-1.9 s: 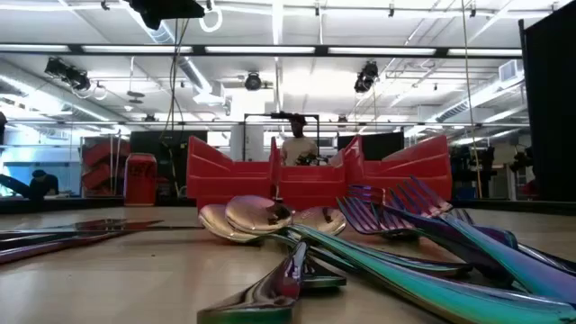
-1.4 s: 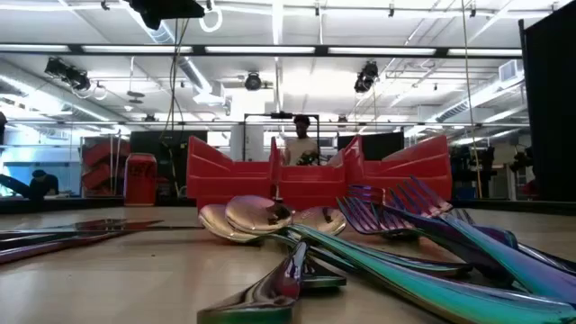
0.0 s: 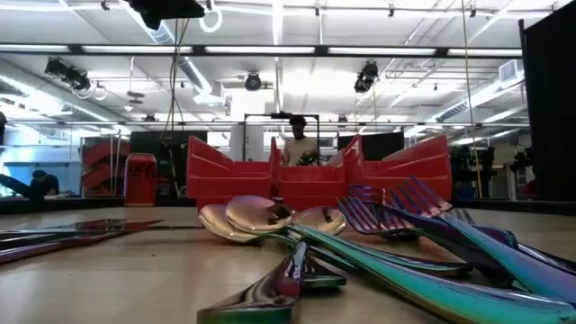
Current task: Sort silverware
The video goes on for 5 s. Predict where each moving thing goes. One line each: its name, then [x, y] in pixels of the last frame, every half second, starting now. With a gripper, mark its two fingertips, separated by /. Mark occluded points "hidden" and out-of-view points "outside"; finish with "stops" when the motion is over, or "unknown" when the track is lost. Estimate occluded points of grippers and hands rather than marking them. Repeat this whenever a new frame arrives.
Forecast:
iridescent fork: [493, 243] [493, 243] [493, 243] [494, 245] [496, 246] [494, 237] [486, 210] [481, 200] [481, 144] [406, 70] [292, 36]
iridescent fork: [513, 243] [513, 243] [513, 243] [513, 243] [513, 243] [511, 241] [505, 234] [500, 233] stops
right gripper: outside [362, 95]/[370, 99] [400, 98]/[414, 124] [410, 138]/[436, 158] [410, 187]/[449, 193] [410, 218]/[454, 215] [410, 219]/[445, 216] [407, 214]/[441, 212] [396, 119]/[418, 125] [364, 28]/[373, 32] [306, 5]/[313, 7]

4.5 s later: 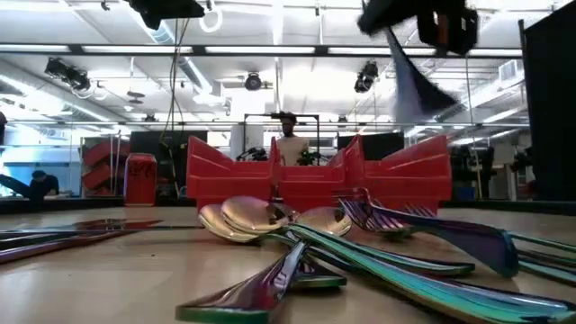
iridescent fork: [406, 70] [292, 36] hidden hidden hidden hidden hidden hidden hidden hidden hidden
iridescent fork: [434, 227] [434, 227] [434, 227] [434, 227] [434, 227] [434, 227] [436, 227] [446, 226] [456, 225] [464, 200] [448, 82]
iridescent fork: [500, 233] [500, 233] [500, 233] [500, 233] [500, 233] [500, 233] [501, 233] [504, 231] [506, 230] [512, 228] [526, 223]
iridescent spoon: [278, 265] [278, 265] [278, 265] [278, 265] [278, 265] [278, 265] [278, 265] [276, 265] [274, 265] [265, 265] [236, 265]
right gripper: [364, 28]/[373, 32] [306, 5]/[313, 7] [306, 40]/[312, 40] [307, 74]/[311, 72] [307, 95]/[311, 92] outside [384, 25]/[391, 29] [393, 102]/[400, 102] [403, 178]/[409, 175] [410, 214]/[415, 208] [408, 112]/[413, 108]

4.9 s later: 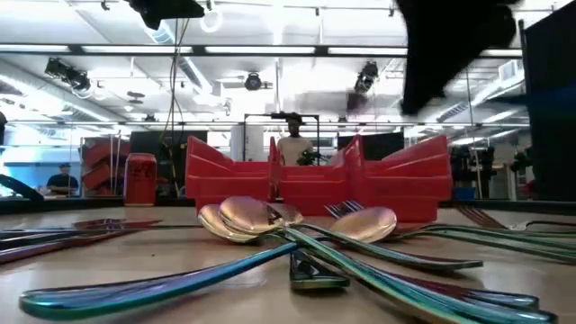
iridescent fork: [468, 102] [369, 5] hidden hidden hidden hidden hidden hidden hidden hidden hidden
iridescent fork: [526, 223] [526, 223] [526, 223] [526, 223] [526, 223] [526, 223] [526, 223] [526, 223] [526, 223] [522, 225] [467, 118]
right gripper: [408, 112]/[413, 108] outside outside [304, 125]/[311, 129] [368, 125]/[363, 126] [448, 126]/[428, 122] [528, 126]/[493, 119] [556, 176]/[507, 163] [560, 232]/[523, 228] [551, 235]/[541, 230] [450, 106]/[440, 109]

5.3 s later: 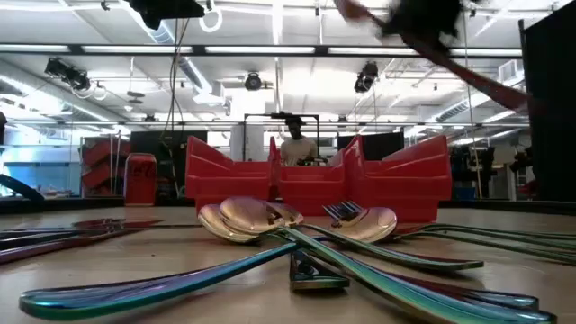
iridescent fork: [455, 228] [455, 228] [455, 228] [455, 228] [455, 228] [455, 228] [455, 228] [459, 227] [397, 103] [346, 69] [317, 124]
right gripper: [389, 29]/[380, 36] [354, 62]/[352, 71] [319, 96]/[324, 106] [298, 71]/[304, 87] [342, 57]/[346, 72] [419, 168]/[426, 171] [432, 221]/[440, 223] [449, 230]/[445, 227] [367, 93]/[368, 95] [317, 54]/[322, 58] [305, 115]/[310, 118]

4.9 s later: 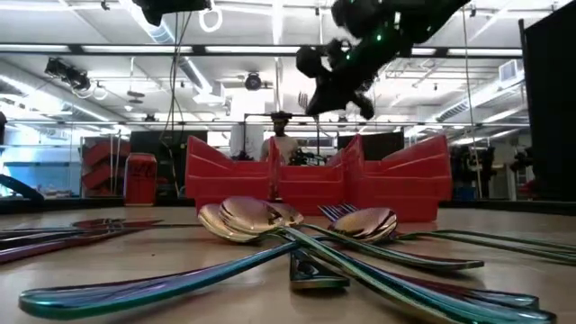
iridescent fork: [450, 232] [450, 232] [450, 232] [450, 232] [450, 232] [450, 232] [450, 232] [450, 232] [450, 231] [459, 210] [472, 179]
right gripper: [306, 112]/[311, 114] [301, 130]/[307, 135] [263, 40]/[268, 54] outside outside [414, 90]/[417, 105] [440, 183]/[441, 182] [449, 228]/[445, 223] [446, 240]/[443, 234] [451, 219]/[447, 214] [457, 188]/[453, 183]

